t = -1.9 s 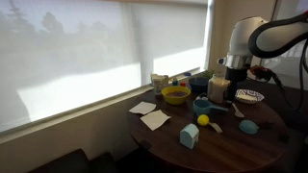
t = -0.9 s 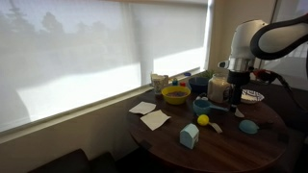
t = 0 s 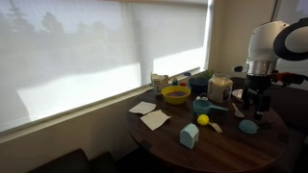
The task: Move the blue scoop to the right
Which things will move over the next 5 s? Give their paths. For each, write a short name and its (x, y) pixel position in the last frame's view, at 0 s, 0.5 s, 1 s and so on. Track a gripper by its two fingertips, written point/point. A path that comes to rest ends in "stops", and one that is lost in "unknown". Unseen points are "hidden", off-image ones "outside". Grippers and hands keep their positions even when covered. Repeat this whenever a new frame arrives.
small blue scoop: (252, 126) (252, 126) (252, 126) (252, 126) (252, 126) (253, 127) (254, 126) (256, 125) (256, 122) (258, 115) (254, 112)
gripper: (246, 111)/(257, 119) (253, 112)/(264, 120) (260, 116)/(275, 123) (262, 120)/(278, 127) (265, 124)/(277, 129) (266, 125)/(275, 129) (267, 125)/(274, 129) (270, 125)/(272, 126) (270, 123)/(272, 124) (274, 113)/(275, 113) (271, 109)/(271, 110)

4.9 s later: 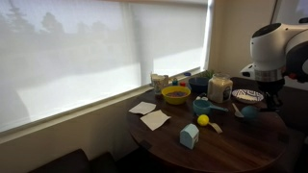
small blue scoop: (255, 111) (252, 113) (251, 113) (250, 113) (250, 113) (248, 114) (247, 116) (246, 116) (244, 117) hidden hidden
cream plastic spoon: (238, 112) (238, 112) (241, 112) (244, 112) (244, 112) (245, 112) (245, 112) (245, 112) hidden hidden hidden
gripper: (271, 108)/(272, 109) (269, 111)/(270, 113) (268, 112)/(268, 113) (268, 111)/(268, 112) (268, 110)/(268, 112) (266, 108)/(266, 110) (265, 111)/(266, 112) (265, 110)/(265, 112) (263, 109)/(263, 110) (259, 111)/(259, 113) (251, 112)/(251, 113)

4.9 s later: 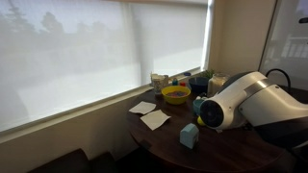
gripper: (252, 112)/(252, 113) (247, 112)/(247, 113) (245, 110)/(247, 120) (242, 104)/(245, 124) (245, 95)/(245, 115) (243, 91)/(238, 109) (239, 90)/(232, 104) (242, 92)/(234, 104) (244, 95)/(238, 105) (248, 94)/(242, 103) (258, 88)/(252, 97)

